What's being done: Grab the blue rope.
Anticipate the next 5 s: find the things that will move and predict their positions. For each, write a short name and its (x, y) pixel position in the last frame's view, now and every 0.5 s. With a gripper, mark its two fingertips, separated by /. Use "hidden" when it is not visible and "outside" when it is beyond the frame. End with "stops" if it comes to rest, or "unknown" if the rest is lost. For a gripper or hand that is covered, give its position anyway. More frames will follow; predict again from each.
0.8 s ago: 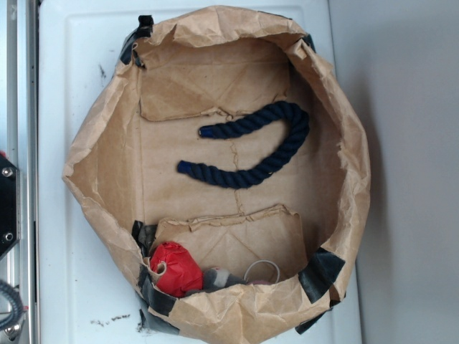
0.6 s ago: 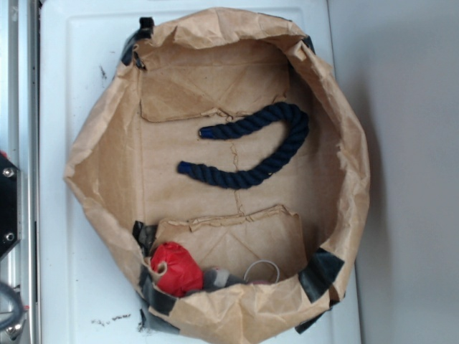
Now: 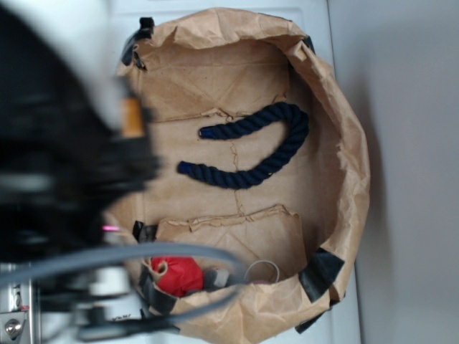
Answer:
blue rope: (252, 147) (252, 147) (252, 147) (252, 147) (252, 146) (249, 148) (244, 154) stops
black robot gripper: (118, 276)/(133, 133) (196, 258)/(216, 130) (249, 224)/(249, 129) (277, 207)/(250, 132) (271, 193)/(252, 147) (262, 188)/(252, 160) (255, 191)/(247, 169) (245, 193)/(237, 169) (249, 189)/(239, 154) (258, 195)/(238, 139) (273, 202)/(245, 134)

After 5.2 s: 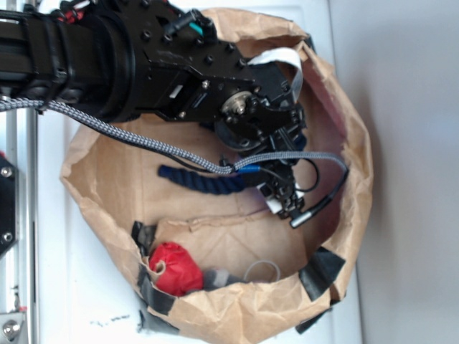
blue rope: (242, 156) (229, 165) (217, 175) (212, 179) (212, 179) (212, 179) (213, 179) (214, 179) (217, 179) (220, 178) (218, 175)
black robot gripper: (279, 205)/(248, 133) (252, 216)/(225, 147) (225, 226)/(202, 161) (228, 198)/(206, 135) (252, 143)/(229, 82) (275, 134)/(249, 67) (270, 172)/(250, 99) (259, 221)/(246, 142) (254, 241)/(246, 176) (256, 219)/(248, 190) (247, 215)/(235, 185)

